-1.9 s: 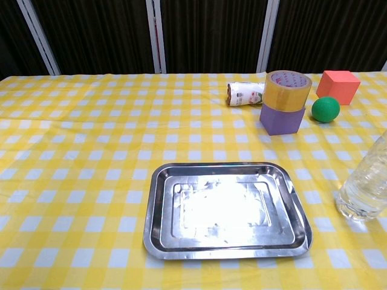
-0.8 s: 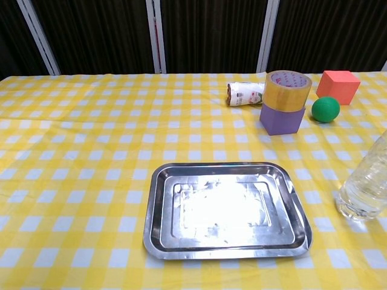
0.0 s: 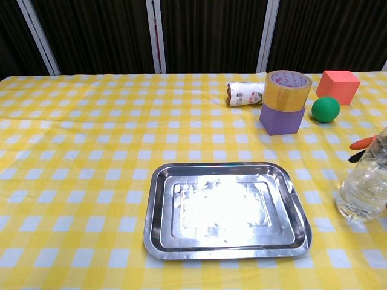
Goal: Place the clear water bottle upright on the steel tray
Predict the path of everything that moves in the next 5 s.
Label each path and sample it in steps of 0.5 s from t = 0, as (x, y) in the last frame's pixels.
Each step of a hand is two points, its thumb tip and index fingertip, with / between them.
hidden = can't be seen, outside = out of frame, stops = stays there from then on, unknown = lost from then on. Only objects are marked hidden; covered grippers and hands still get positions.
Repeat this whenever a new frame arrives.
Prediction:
clear plastic water bottle: (376, 175) (375, 168) (376, 168) (373, 146) (339, 115) (308, 92) (319, 31) (338, 64) (341, 100) (362, 51) (369, 61)
robot hand with orange fingertips: (386, 205)/(349, 147) (361, 186)/(342, 156) (356, 180)/(346, 163) (347, 160)/(340, 146) (302, 141)/(296, 128) (264, 123)/(260, 110) (280, 29)/(277, 21) (297, 78)/(290, 70) (301, 127)/(292, 119) outside (336, 99)/(318, 95)

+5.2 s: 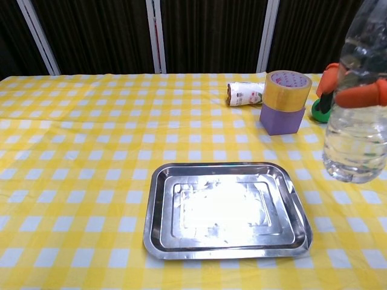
clear plastic water bottle: (368, 86) (340, 85) (381, 109) (383, 127) (267, 100) (293, 116) (294, 149) (267, 159) (261, 171) (259, 176) (268, 170)
robot hand with orange fingertips: (336, 99)/(318, 95) (298, 101)/(285, 91) (379, 84)/(368, 74) (386, 103)/(377, 92) (215, 138)/(208, 121) (249, 149)/(245, 135) (255, 172)/(253, 158) (228, 179)/(229, 166) (226, 197)/(223, 175) (238, 210)/(227, 170) (270, 192)/(255, 146)

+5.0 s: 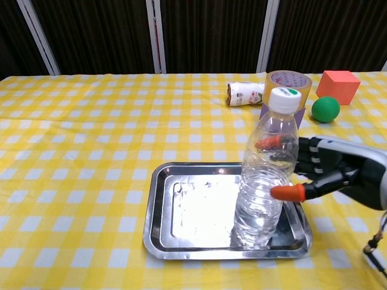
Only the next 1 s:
clear plastic water bottle: (268, 170) (290, 175) (290, 175)
robot's right hand: (259, 152) outside outside

